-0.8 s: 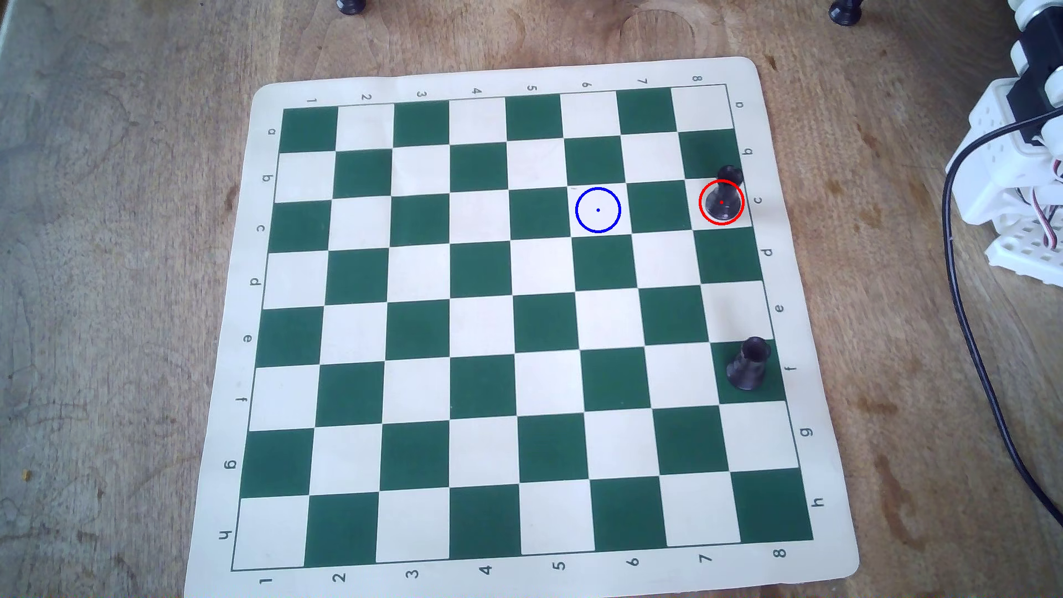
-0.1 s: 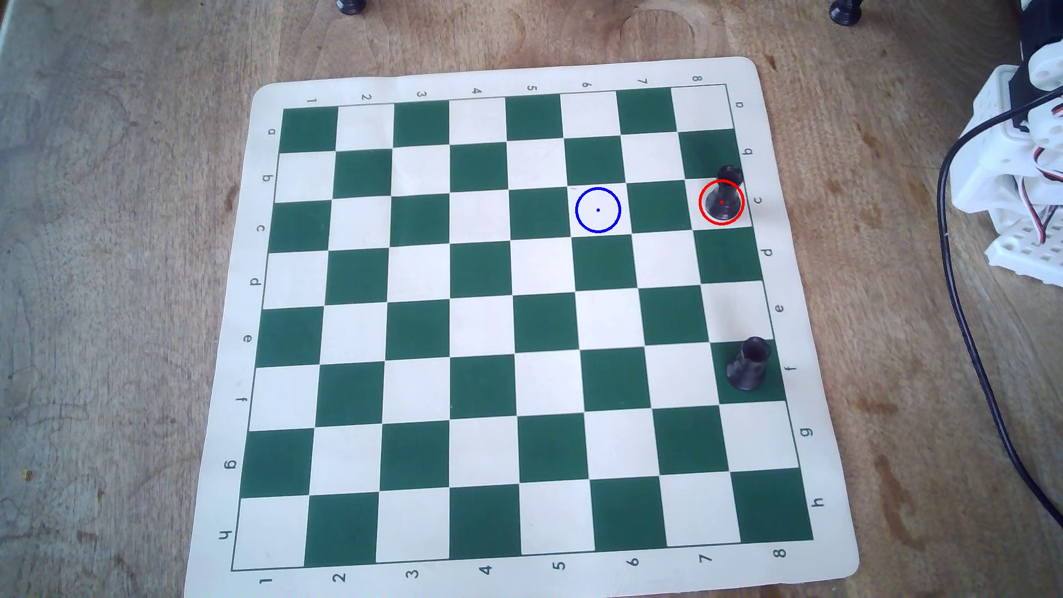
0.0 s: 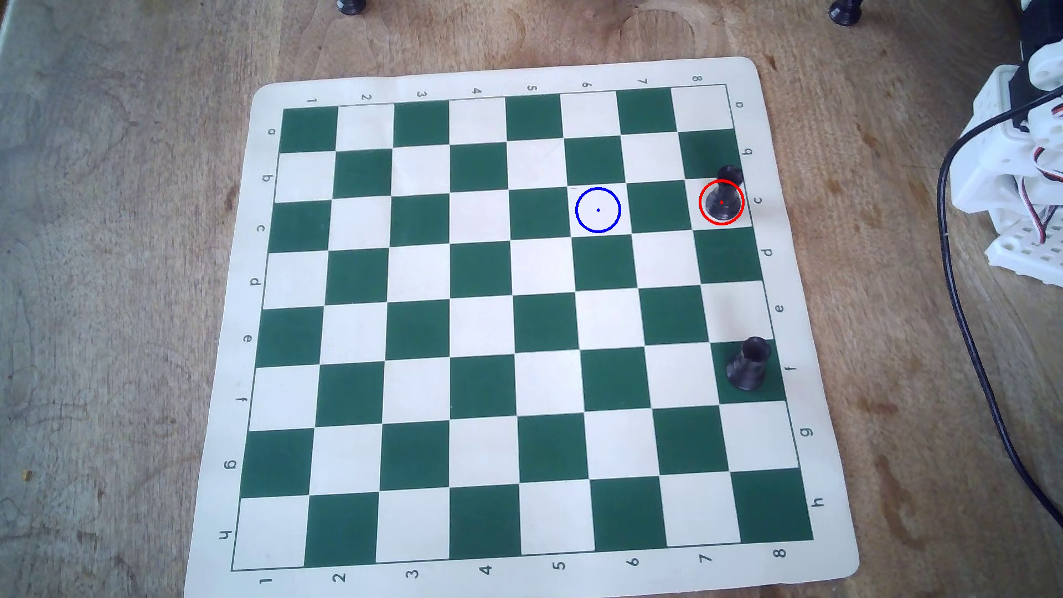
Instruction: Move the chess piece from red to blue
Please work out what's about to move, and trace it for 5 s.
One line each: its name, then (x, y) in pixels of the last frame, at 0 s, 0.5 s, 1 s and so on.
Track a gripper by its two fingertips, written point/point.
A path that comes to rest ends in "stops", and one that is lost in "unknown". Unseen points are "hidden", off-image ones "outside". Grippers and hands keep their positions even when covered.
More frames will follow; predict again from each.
black chess piece: (724, 194) (724, 194) (724, 194) (724, 194) (724, 194) (724, 194) (724, 194) (726, 194) (736, 191) (745, 187) (739, 143)
gripper: outside outside outside outside (828, 82)/(831, 131) (784, 158)/(787, 203) (727, 172)/(727, 217) (704, 162)/(702, 203) (703, 164)/(701, 197) (712, 165)/(711, 173) (724, 132)/(724, 140)

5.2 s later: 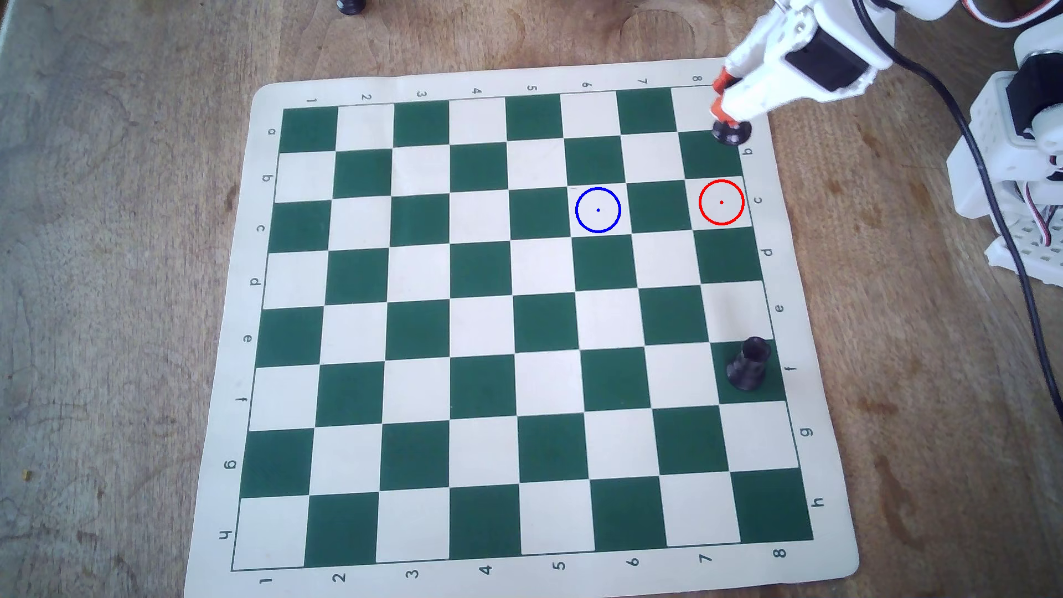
black chess piece: (733, 115) (621, 138) (613, 193) (608, 201) stops
gripper: (707, 95)/(706, 104) (601, 121)/(599, 129) (588, 182)/(587, 190) (582, 170)/(581, 178) (580, 178)/(579, 186) (578, 183)/(577, 190) (583, 187)/(575, 222) (607, 171)/(598, 218) (697, 61)/(697, 69) outside outside

